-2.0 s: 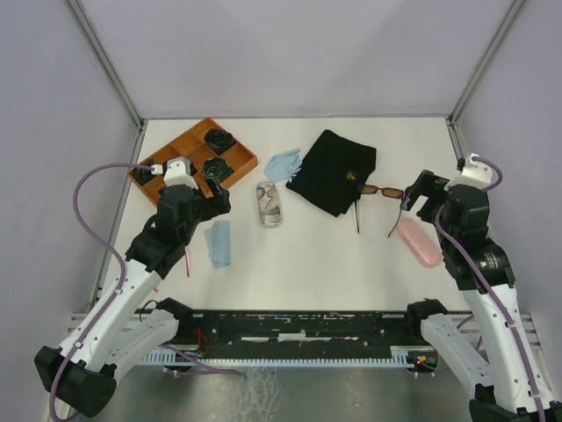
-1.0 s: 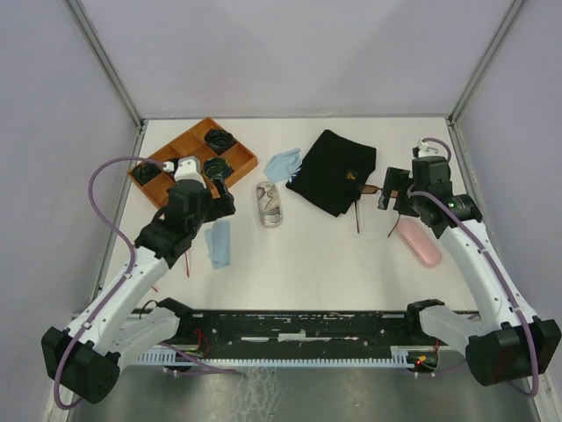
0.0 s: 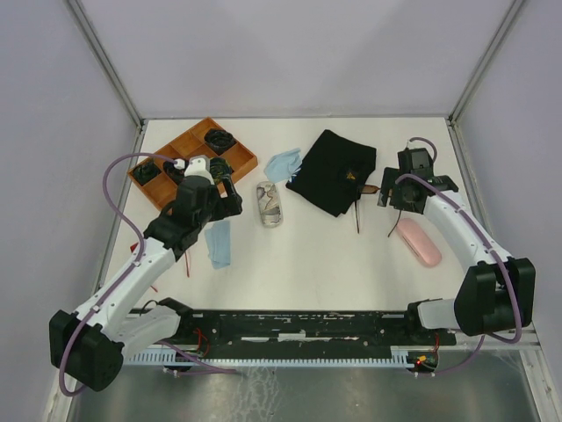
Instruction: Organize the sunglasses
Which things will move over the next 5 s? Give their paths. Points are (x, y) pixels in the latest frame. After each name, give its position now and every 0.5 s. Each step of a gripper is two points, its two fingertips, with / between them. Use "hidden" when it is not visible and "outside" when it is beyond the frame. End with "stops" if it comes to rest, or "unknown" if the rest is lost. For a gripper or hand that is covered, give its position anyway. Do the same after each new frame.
patterned glasses case: (270, 204) (270, 204) (270, 204) (270, 204) (270, 204) (270, 204) (271, 204) (281, 203) (301, 214) (330, 253) (328, 257)
robot's left gripper: (212, 204)/(239, 198) (208, 206)/(236, 200) (191, 204)/(220, 196) (186, 207)/(216, 198) (184, 207)/(214, 199) (183, 208)/(213, 200) (184, 209)/(214, 200) (189, 207)/(219, 200) (205, 204)/(231, 200) (209, 207)/(235, 204) (209, 207)/(235, 204)
robot's right gripper: (385, 203)/(411, 208) (357, 202)/(384, 204) (281, 196)/(306, 192) (258, 205)/(282, 199) (258, 201)/(281, 195) (260, 201)/(281, 196) (263, 205)/(279, 201) (270, 203)/(286, 198) (294, 221)/(311, 214) (319, 254)/(337, 249) (313, 255)/(336, 248)

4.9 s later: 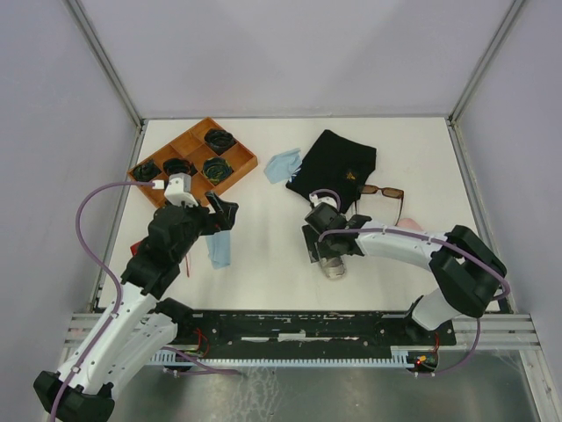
patterned glasses case: (328, 257) (328, 257) (328, 257) (327, 255) (324, 250) (314, 215) (293, 211) (282, 211) (278, 211) stops
robot's left gripper: (209, 207)/(235, 204) (209, 208)/(235, 204) (209, 208)/(235, 204) (209, 208)/(235, 204) (210, 209)/(235, 205) (221, 199)/(245, 199) (245, 191)/(258, 216) (253, 187)/(260, 224) (263, 185)/(268, 220) (274, 193)/(275, 226) (275, 198)/(276, 219)
robot's right gripper: (314, 256)/(337, 249) (311, 254)/(334, 245) (315, 255)/(336, 246) (316, 256)/(336, 248) (318, 255)/(335, 248) (306, 221)/(322, 213) (290, 218)/(296, 199) (285, 225)/(284, 200) (277, 226)/(275, 201) (277, 226)/(275, 201) (277, 221)/(276, 197)

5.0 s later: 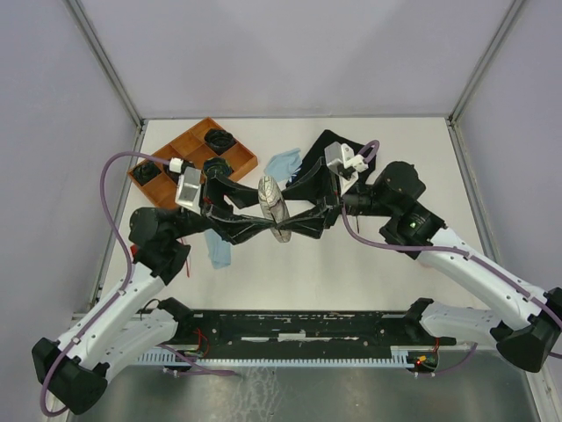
patterned glasses case: (275, 209) (276, 187) (281, 181) hidden hidden (289, 233) (289, 234) (290, 237) (292, 241) stops
robot's left gripper: (275, 197)/(276, 219) (267, 179)/(275, 194) (258, 177)/(274, 191) (241, 176)/(264, 190) (202, 180)/(232, 186) (193, 182)/(224, 185) (195, 182)/(227, 186) (197, 183)/(228, 187) (203, 187)/(234, 191) (225, 202)/(252, 204) (227, 202)/(254, 204)
robot's right gripper: (277, 221)/(276, 196) (278, 195)/(288, 177) (282, 189)/(296, 175) (291, 196)/(305, 180) (289, 232)/(293, 212) (288, 235)/(287, 218) (289, 237)/(287, 219) (293, 248)/(292, 223) (292, 260)/(299, 232) (320, 227)/(334, 221) (313, 234)/(324, 230)

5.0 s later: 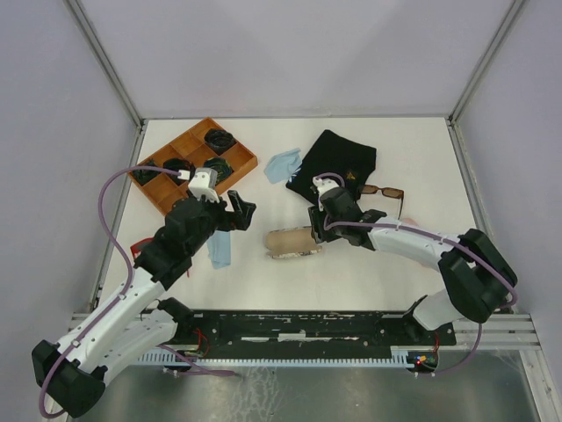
patterned glasses case: (293, 243) (294, 242) (294, 238) (291, 225) (291, 217) stops
robot's left gripper: (227, 202)/(254, 204) (227, 201)/(254, 204) (211, 171)/(240, 166) (189, 139)/(217, 126) (182, 133)/(208, 120) (174, 130)/(199, 117) (173, 131)/(197, 118) (181, 144)/(207, 133) (215, 178)/(245, 171) (204, 241)/(227, 232) (209, 239)/(220, 234)
robot's right gripper: (313, 234)/(324, 230) (314, 233)/(321, 231) (317, 229)/(317, 229) (318, 216)/(318, 216) (313, 211)/(315, 210) (315, 204)/(329, 199) (361, 198)/(383, 199) (391, 204)/(412, 211) (382, 197)/(402, 203) (378, 202)/(396, 206) (374, 204)/(393, 207)

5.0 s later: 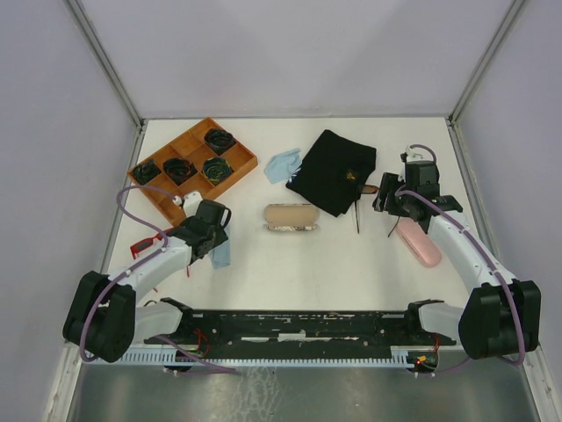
light blue cleaning cloth: (219, 244) (219, 244) (219, 244) (224, 246) (235, 251) (265, 263) (289, 271) (295, 272) stops
robot's left gripper: (209, 239)/(219, 234) (213, 240)/(218, 237) (216, 239)/(216, 239) (231, 237)/(231, 237) (247, 244)/(247, 244) (278, 265)/(278, 265) (303, 274)/(309, 277) (322, 281)/(331, 290) (299, 265)/(309, 271) (250, 266)/(261, 265) (242, 266)/(253, 264)
robot's right gripper: (374, 204)/(393, 207) (373, 204)/(391, 207) (373, 204)/(391, 207) (373, 204)/(392, 207) (374, 204)/(392, 207) (375, 203)/(394, 206) (377, 205)/(395, 208) (374, 209)/(393, 212) (360, 216)/(376, 217) (311, 241)/(323, 233) (284, 255)/(292, 244)

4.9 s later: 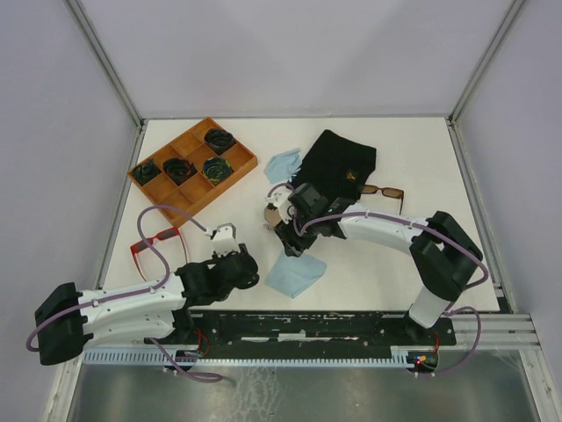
light blue cleaning cloth: (296, 272) (296, 272) (296, 272) (296, 272) (296, 271) (300, 270) (305, 266) stops
robot's left gripper: (243, 266)/(253, 264) (240, 265)/(251, 263) (240, 265)/(251, 263) (240, 265)/(250, 263) (240, 265)/(250, 263) (243, 260)/(257, 257) (267, 250)/(279, 250) (280, 245)/(287, 246) (283, 250)/(291, 252) stops
robot's right gripper: (287, 254)/(295, 243) (281, 253)/(288, 243) (282, 252)/(288, 243) (283, 252)/(288, 244) (286, 250)/(287, 248) (303, 245)/(303, 245) (320, 243)/(320, 243) stops

